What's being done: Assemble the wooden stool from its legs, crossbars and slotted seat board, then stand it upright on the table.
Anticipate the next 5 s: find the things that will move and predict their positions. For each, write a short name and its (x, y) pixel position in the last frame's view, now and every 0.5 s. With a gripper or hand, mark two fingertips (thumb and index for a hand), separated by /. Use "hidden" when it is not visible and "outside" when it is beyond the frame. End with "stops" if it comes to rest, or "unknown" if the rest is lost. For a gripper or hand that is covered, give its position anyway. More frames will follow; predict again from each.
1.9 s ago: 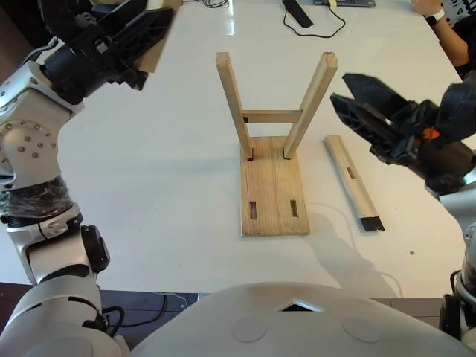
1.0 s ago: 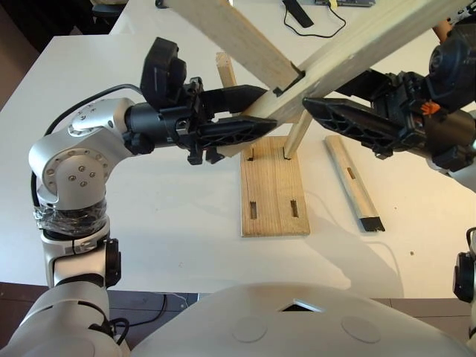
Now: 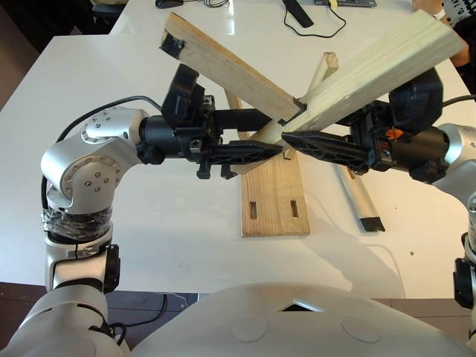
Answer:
wooden stool seat with two attached legs: (275, 161) (275, 161) (275, 160) (277, 158) (278, 156) (276, 147) (275, 143) stops
wooden leg with crossbar: (326, 80) (342, 117) (353, 149) (345, 161) (338, 172) (323, 171) (316, 170) stops
slotted wooden leg: (353, 182) (353, 182) (353, 182) (353, 182) (353, 182) (353, 182) (353, 182) (353, 182) (350, 182) (352, 174) (445, 51)
left gripper: (283, 150)/(273, 117) (259, 161)/(251, 132) (241, 170)/(234, 144) (239, 168)/(231, 143) (237, 166)/(228, 142) (238, 168)/(231, 144) (236, 171)/(229, 148) (206, 162)/(192, 143) (193, 138)/(176, 123) (175, 85)/(150, 74) (301, 32)/(274, 12)
right gripper: (282, 135)/(305, 115) (305, 159)/(319, 137) (323, 179)/(330, 156) (322, 187)/(325, 165) (320, 196)/(321, 173) (309, 192)/(309, 169) (311, 207)/(314, 182) (340, 201)/(354, 182) (342, 198)/(362, 186) (348, 191)/(366, 182) (429, 70)/(450, 60)

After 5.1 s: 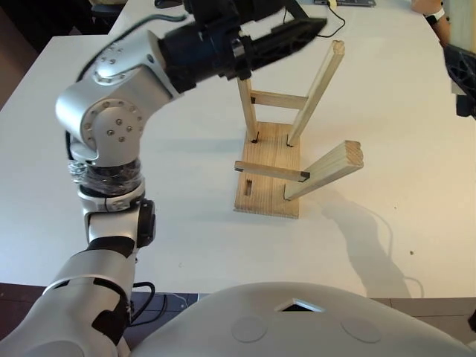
wooden stool seat with two attached legs: (275, 142) (275, 142) (275, 142) (275, 142) (275, 142) (275, 142) (275, 142) (275, 142) (274, 148) (285, 152) (293, 154)
wooden leg with crossbar: (315, 170) (315, 170) (315, 170) (315, 170) (315, 170) (315, 170) (315, 170) (318, 170) (314, 178) (327, 183) (335, 187)
slotted wooden leg: (463, 26) (393, 38) (322, 51) (317, 56) (270, 47) (188, 76) (199, 155) (208, 165) (213, 165) (225, 166) (236, 167)
left gripper: (326, 21)/(299, 0) (342, 46)/(326, 14) (358, 72)/(353, 28) (352, 66)/(346, 33) (299, 48)/(290, 20) (220, 90)/(213, 65) (219, 170)/(218, 147) (228, 181)/(228, 157) (232, 183)/(233, 160) (244, 185)/(246, 162) (253, 186)/(256, 164)
right gripper: (445, 46)/(467, 36) (400, 87)/(418, 62) (354, 129)/(370, 89) (354, 131)/(368, 92) (378, 113)/(388, 82) (391, 121)/(397, 102) (376, 145)/(382, 125) (366, 152)/(373, 132) (362, 158)/(368, 137) (359, 170)/(363, 147) (345, 197)/(351, 174)

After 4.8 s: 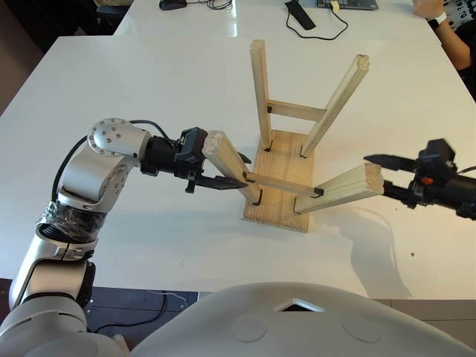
wooden stool seat with two attached legs: (290, 154) (295, 151) (295, 141) (291, 125) (288, 118) (288, 119) (288, 119) (287, 117) (285, 116) (278, 112) (273, 109)
wooden leg with crossbar: (332, 187) (339, 183) (342, 167) (344, 137) (342, 126) (340, 125) (340, 126) (338, 124) (336, 123) (328, 120) (322, 117)
slotted wooden leg: (231, 167) (243, 166) (251, 158) (260, 143) (262, 134) (262, 134) (262, 134) (262, 132) (262, 131) (255, 128) (249, 125)
left gripper: (248, 185)/(251, 163) (259, 185)/(262, 163) (268, 176)/(267, 154) (277, 157)/(273, 138) (279, 148)/(273, 129) (278, 147)/(272, 129) (278, 147)/(272, 129) (278, 147)/(272, 127) (277, 147)/(272, 126) (270, 144)/(265, 123) (266, 140)/(260, 121)
right gripper: (361, 182)/(364, 158) (328, 205)/(338, 185) (319, 167)/(330, 154) (407, 47)/(413, 33) (306, 83)/(328, 69) (270, 108)/(295, 95) (456, 28)/(475, 19) (413, 60)/(441, 50) (383, 78)/(414, 65) (348, 96)/(378, 83) (330, 103)/(360, 92)

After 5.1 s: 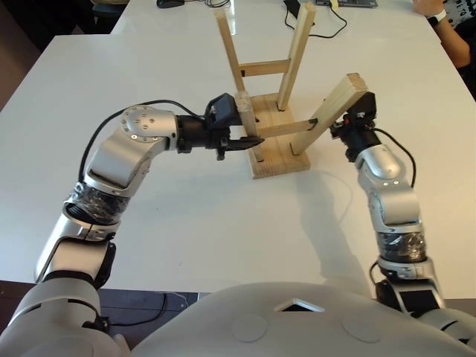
wooden stool seat with two attached legs: (272, 109) (249, 126) (235, 137) (236, 139) (236, 144) (245, 155) (248, 150) (258, 139) (264, 158) (258, 170) (254, 174)
wooden leg with crossbar: (321, 116) (318, 113) (316, 112) (317, 113) (315, 114) (316, 111) (307, 92) (313, 117) (303, 145) (297, 155) (297, 158)
slotted wooden leg: (248, 124) (263, 147) (274, 162) (278, 165) (287, 168) (322, 163) (332, 112) (342, 101) (316, 107) (312, 124) (310, 126)
left gripper: (265, 140)/(259, 120) (275, 170)/(268, 143) (263, 177)/(253, 149) (217, 150)/(203, 129) (196, 148)/(181, 130) (207, 178)/(193, 162) (211, 181)/(200, 164) (205, 165)/(194, 146) (200, 175)/(191, 154) (194, 193)/(189, 171) (199, 209)/(195, 187)
right gripper: (328, 104)/(357, 93) (318, 119)/(339, 104) (312, 142)/(328, 124) (311, 174)/(325, 159) (309, 200)/(322, 187) (316, 199)/(329, 184) (336, 181)/(348, 163) (341, 184)/(351, 163) (343, 176)/(357, 155) (339, 201)/(349, 180) (329, 220)/(337, 201)

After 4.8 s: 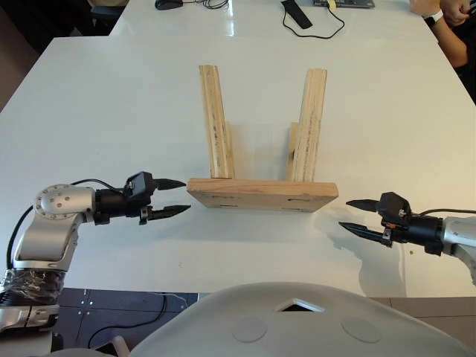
wooden stool seat with two attached legs: (254, 174) (254, 174) (257, 176) (263, 178) (268, 152) (276, 95) (296, 33) (293, 51) (283, 63) stops
wooden leg with crossbar: (297, 158) (297, 158) (298, 159) (302, 164) hidden hidden (342, 84) (326, 113) (317, 119) stops
slotted wooden leg: (310, 126) (310, 126) (312, 128) (319, 130) (325, 106) (327, 74) hidden (323, 63) (318, 71) stops
left gripper: (191, 206)/(187, 184) (212, 212)/(207, 190) (222, 213)/(218, 197) (223, 213)/(220, 201) (211, 190)/(205, 178) (199, 131)/(192, 127) (222, 44)/(219, 67) (230, 46)/(227, 67) (205, 38)/(194, 52) (187, 58)/(160, 59) (204, 117)/(178, 108)
right gripper: (338, 222)/(346, 203) (316, 218)/(324, 197) (306, 215)/(313, 199) (309, 219)/(315, 206) (320, 204)/(330, 191) (352, 136)/(360, 134) (398, 18)/(388, 47) (361, 50)/(355, 74) (351, 56)/(350, 78) (368, 79)/(378, 92) (356, 131)/(379, 131)

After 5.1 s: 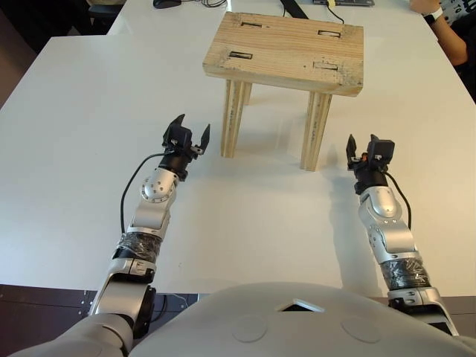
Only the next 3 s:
black computer mouse: hidden hidden hidden (399, 1) (382, 8) (385, 9) (386, 9)
left gripper: (210, 123)/(184, 114) (210, 126)/(185, 117) (210, 124)/(184, 118) (215, 123)/(189, 118) stops
right gripper: (351, 134)/(372, 134) (355, 135)/(376, 137) (352, 121)/(373, 121) (358, 119)/(379, 118) (357, 119)/(378, 118) (359, 120)/(380, 118) (360, 122)/(381, 121)
human hand: (414, 0)/(409, 4) (415, 0)/(410, 4) (416, 0)/(411, 4) (399, 0)/(390, 4) (393, 4)/(384, 10) (398, 1)/(391, 6) (397, 2)/(389, 5)

